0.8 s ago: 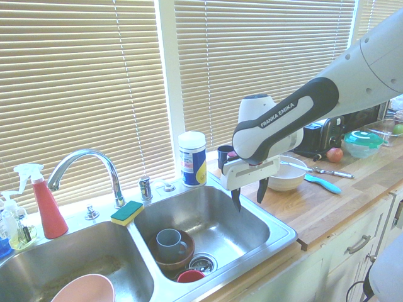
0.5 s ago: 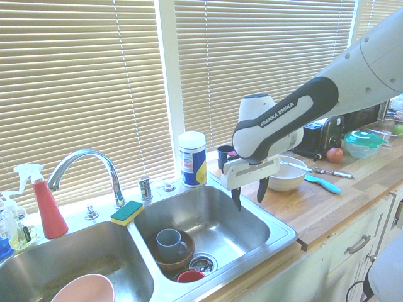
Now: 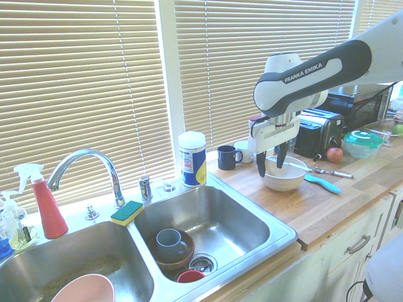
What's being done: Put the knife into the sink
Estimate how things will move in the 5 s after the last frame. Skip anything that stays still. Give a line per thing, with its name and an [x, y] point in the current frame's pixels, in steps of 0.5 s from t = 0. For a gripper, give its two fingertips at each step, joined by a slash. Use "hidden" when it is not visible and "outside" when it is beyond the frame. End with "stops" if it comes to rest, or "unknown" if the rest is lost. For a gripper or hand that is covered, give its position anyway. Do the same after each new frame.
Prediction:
silver table knife: [289, 164] [289, 164] [289, 164] [289, 164] [289, 164] [288, 164] [288, 165] [273, 159] [254, 150] [223, 162] [202, 200]
robot gripper: [263, 177]/[279, 168] [286, 167]/[300, 159] [287, 168]/[302, 160] [288, 170]/[302, 163] [288, 172]/[301, 166] [290, 172]/[300, 167] [292, 171]/[298, 168] [278, 165]/[283, 162] [257, 156]/[263, 154] [224, 169]/[230, 166] [202, 206]/[208, 204]

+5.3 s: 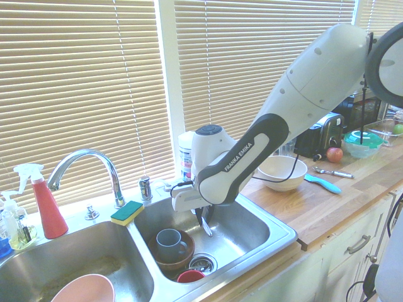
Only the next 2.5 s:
silver table knife: [201, 221] [209, 244] [208, 255] stops
robot gripper: [201, 226]/[207, 224] [209, 248]/[214, 246] [207, 261]/[213, 259] [206, 261]/[215, 259] [204, 260]/[217, 257] [203, 259]/[219, 255]

